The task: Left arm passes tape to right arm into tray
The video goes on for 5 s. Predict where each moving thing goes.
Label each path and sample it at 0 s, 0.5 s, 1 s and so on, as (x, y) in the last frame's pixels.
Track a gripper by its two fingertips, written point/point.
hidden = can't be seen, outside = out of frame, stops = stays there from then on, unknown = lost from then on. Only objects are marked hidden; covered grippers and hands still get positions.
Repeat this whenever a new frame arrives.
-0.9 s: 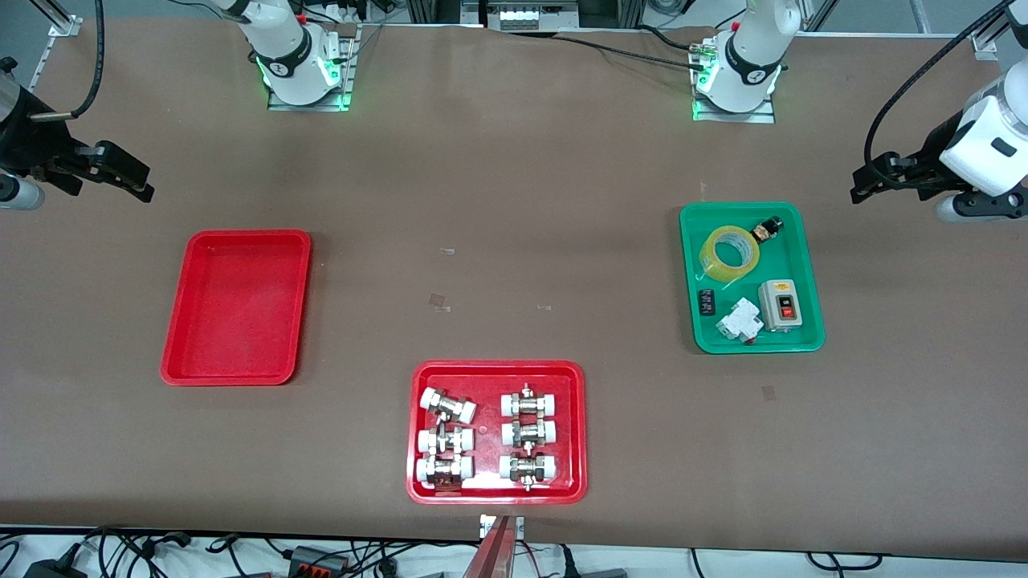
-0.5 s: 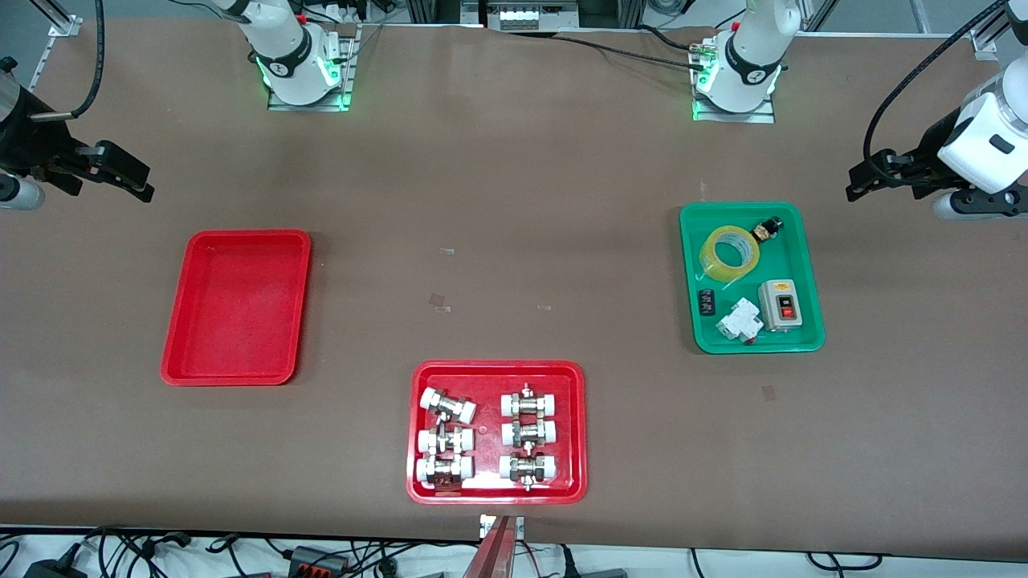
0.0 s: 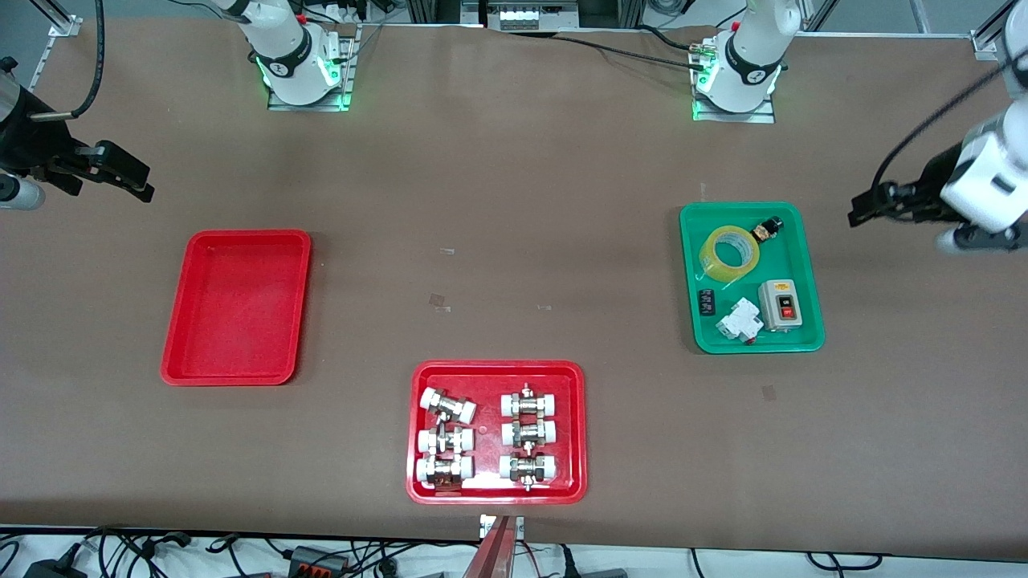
yellow tape roll: (729, 252) (729, 252) (729, 252) (729, 252) (726, 249) (743, 237) (701, 238) (560, 273) (443, 292) (410, 276) (401, 273)
robot's left gripper: (851, 223)/(910, 219) (791, 257)/(840, 254) (736, 243)/(777, 242) (728, 248)/(763, 247) (740, 248)/(749, 248) (759, 240)/(769, 239) (724, 233)/(737, 233) (574, 275)/(584, 275) (455, 292)/(464, 290) (420, 272)/(430, 272) (415, 274)/(424, 275)
robot's right gripper: (81, 189)/(147, 196) (81, 189)/(147, 196) (81, 189)/(147, 196) (81, 189)/(147, 196) (81, 189)/(147, 196) (81, 189)/(147, 196) (88, 191)/(153, 197) (166, 201)/(217, 193) (246, 244)/(268, 231) (340, 285)/(369, 268) (371, 288)/(403, 269)

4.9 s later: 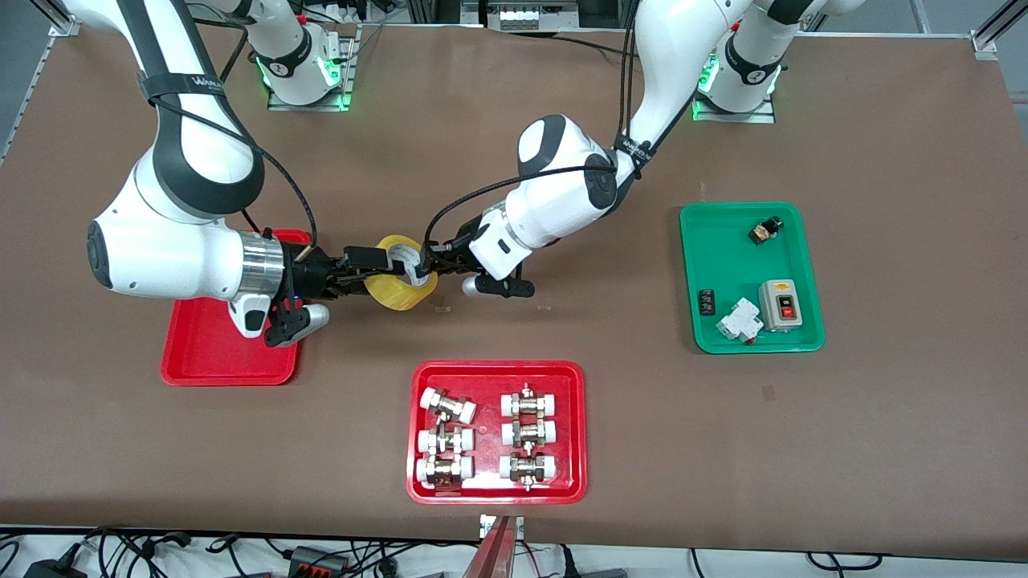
yellow tape roll: (402, 273) (400, 274) (376, 278) (333, 285) (291, 291) (266, 291) (260, 293) (258, 297) stops
robot's left gripper: (415, 273)/(424, 275) (415, 275)/(425, 277) (411, 286)/(434, 290) (529, 346)/(571, 346) (724, 274)/(777, 271) (772, 230)/(830, 225) (812, 244)/(874, 237) (821, 196)/(883, 189) (820, 194)/(883, 189) (769, 220)/(830, 222) (765, 220)/(826, 223)
robot's right gripper: (370, 288)/(402, 270) (383, 290)/(403, 279) (384, 292)/(403, 282) (349, 301)/(365, 292) (274, 302)/(284, 291) (255, 301)/(262, 289) (236, 314)/(250, 293) (202, 335)/(229, 303) (167, 292)/(216, 268) (145, 218)/(207, 208) (122, 172)/(186, 168)

